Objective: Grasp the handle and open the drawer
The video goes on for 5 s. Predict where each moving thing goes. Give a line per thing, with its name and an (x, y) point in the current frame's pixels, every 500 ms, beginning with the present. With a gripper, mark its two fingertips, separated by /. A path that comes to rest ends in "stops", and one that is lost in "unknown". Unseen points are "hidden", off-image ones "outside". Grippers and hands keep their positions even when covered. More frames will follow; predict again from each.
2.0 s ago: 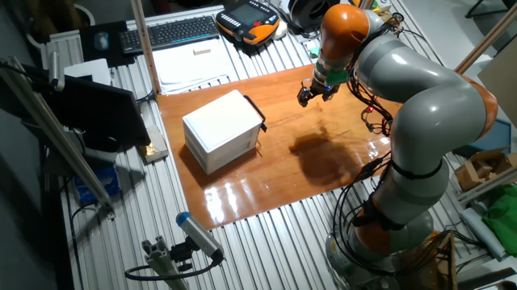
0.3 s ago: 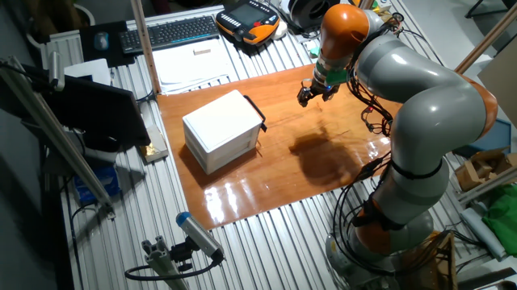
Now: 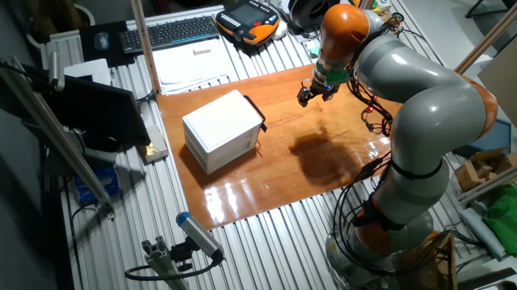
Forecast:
gripper: (302, 105)/(322, 100) (302, 105)/(322, 100) (302, 105)/(322, 100) (304, 105)/(318, 102) (308, 105)/(313, 104) (310, 104)/(310, 104) (303, 106)/(303, 106) (298, 107)/(298, 107) (295, 110)/(295, 110) stops

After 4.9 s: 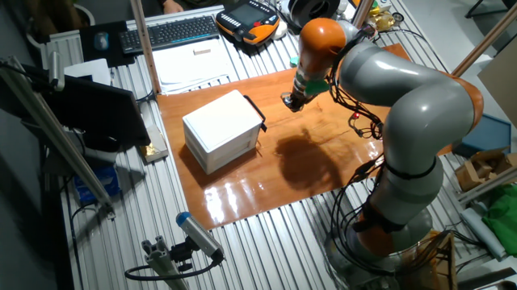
gripper: (293, 110)/(293, 110) (288, 109)/(288, 109) (286, 109)/(286, 109) (284, 109)/(284, 109) (283, 109)/(284, 109) (284, 109)/(284, 109) (283, 109)/(283, 109) (283, 109)/(284, 109) (282, 108)/(282, 108) (273, 105)/(273, 105) (267, 105)/(267, 105)

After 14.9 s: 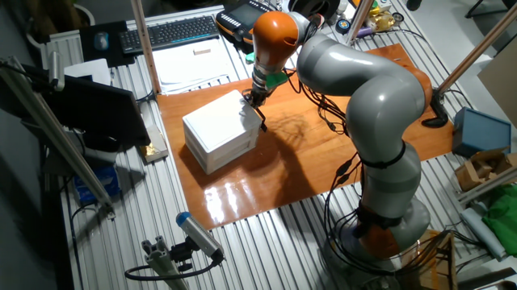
white plastic drawer with black handle: (226, 128) (226, 128) (226, 128) (227, 128) (227, 127) (229, 126) (229, 126) (230, 125) (231, 124) stops
gripper: (254, 106)/(257, 105) (253, 106)/(256, 105) (253, 106)/(256, 105) (254, 106)/(255, 105) (255, 105)/(256, 105) (256, 104)/(256, 104) (256, 103)/(257, 103) (257, 102)/(257, 102) (258, 101)/(258, 101) (259, 100)/(260, 100) (261, 99)/(262, 99)

